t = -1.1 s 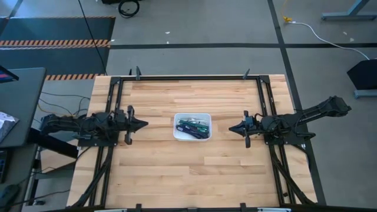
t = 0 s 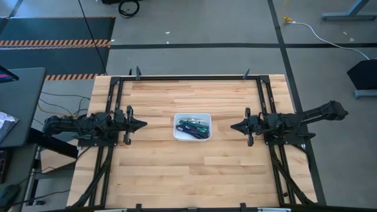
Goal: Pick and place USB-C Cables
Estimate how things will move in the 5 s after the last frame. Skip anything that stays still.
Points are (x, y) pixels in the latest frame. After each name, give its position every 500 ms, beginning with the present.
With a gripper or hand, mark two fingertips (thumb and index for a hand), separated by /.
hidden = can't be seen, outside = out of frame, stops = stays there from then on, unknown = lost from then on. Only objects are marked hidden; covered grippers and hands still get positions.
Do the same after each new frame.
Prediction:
robot's right gripper: (230, 127)/(230, 127) (234, 127)/(234, 127) (238, 133)/(238, 133) (236, 129)/(236, 129) stops

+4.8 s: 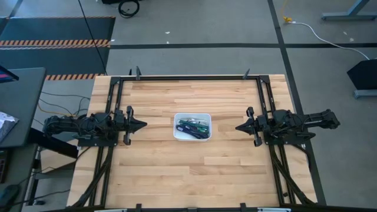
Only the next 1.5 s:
human hand: outside (1, 211)/(10, 201) (0, 204)/(3, 190) (0, 207)/(2, 195)

